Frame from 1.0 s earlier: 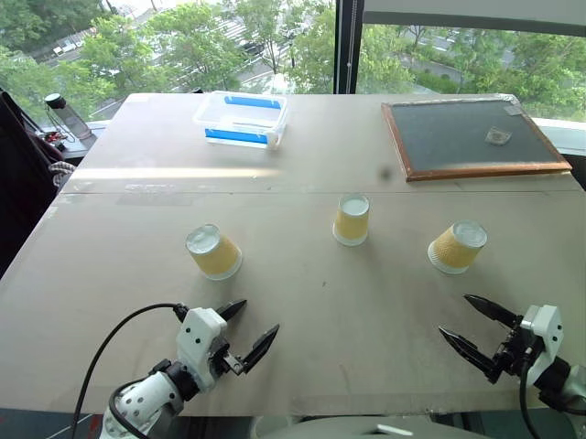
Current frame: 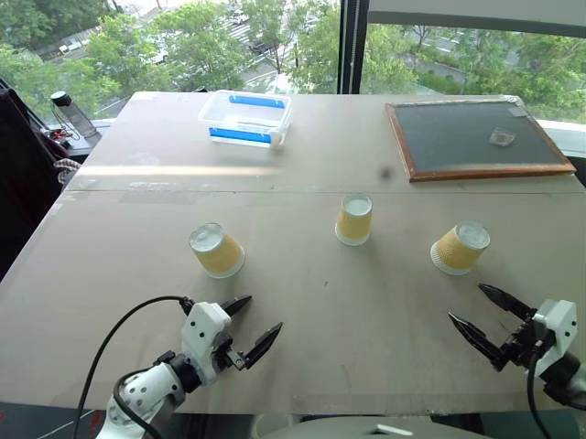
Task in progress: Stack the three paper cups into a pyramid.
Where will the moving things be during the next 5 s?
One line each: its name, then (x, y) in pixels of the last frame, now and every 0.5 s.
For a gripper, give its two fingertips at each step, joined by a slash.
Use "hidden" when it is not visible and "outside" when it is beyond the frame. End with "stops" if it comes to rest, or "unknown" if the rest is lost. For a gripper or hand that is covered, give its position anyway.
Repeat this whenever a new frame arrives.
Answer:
yellow paper cup: (353, 219) (353, 219) (353, 219) (333, 224) (325, 227) stops
yellow paper cup: (458, 247) (458, 247) (458, 247) (458, 247) (458, 247) (458, 247) (457, 246) (455, 243) (380, 232) (361, 232) (362, 231)
left gripper: (252, 295)/(283, 322) (250, 267)/(275, 302) (246, 232)/(266, 277) (232, 229)/(256, 269) (224, 229)/(249, 269) (258, 215)/(278, 262) (301, 196)/(314, 250) (304, 196)/(316, 250) (245, 217)/(266, 260) (222, 222)/(245, 265) (222, 221)/(246, 265)
right gripper: (449, 313)/(478, 284) (398, 271)/(429, 243) (336, 218)/(368, 191) (318, 220)/(343, 198) (307, 226)/(333, 198) (364, 216)/(401, 184) (443, 230)/(490, 219) (448, 235)/(479, 228) (374, 228)/(399, 214) (353, 229)/(378, 214) (353, 231)/(380, 212)

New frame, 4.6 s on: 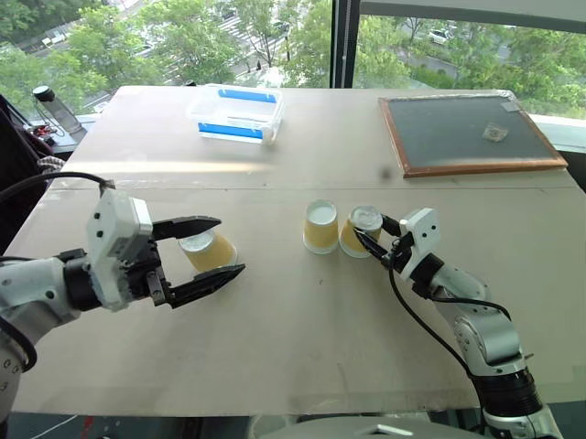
yellow paper cup: (214, 252) (214, 252) (214, 252) (214, 250) (214, 247) (210, 245) (230, 223) (289, 171) (341, 176) (348, 191) (350, 195)
left gripper: (222, 221)/(245, 265) (222, 221)/(246, 265) (223, 221)/(247, 264) (206, 221)/(240, 252) (187, 229)/(233, 241) (184, 229)/(223, 236) (206, 204)/(240, 213) (269, 141)/(299, 162) (333, 141)/(353, 171) (344, 158)/(360, 188) (347, 167)/(362, 203)
right gripper: (353, 228)/(378, 213) (353, 232)/(381, 212) (353, 237)/(384, 211) (376, 267)/(399, 229) (399, 300)/(408, 246) (396, 298)/(406, 244) (402, 292)/(416, 240) (423, 279)/(443, 233) (444, 272)/(472, 225) (449, 266)/(481, 219) (449, 264)/(481, 217)

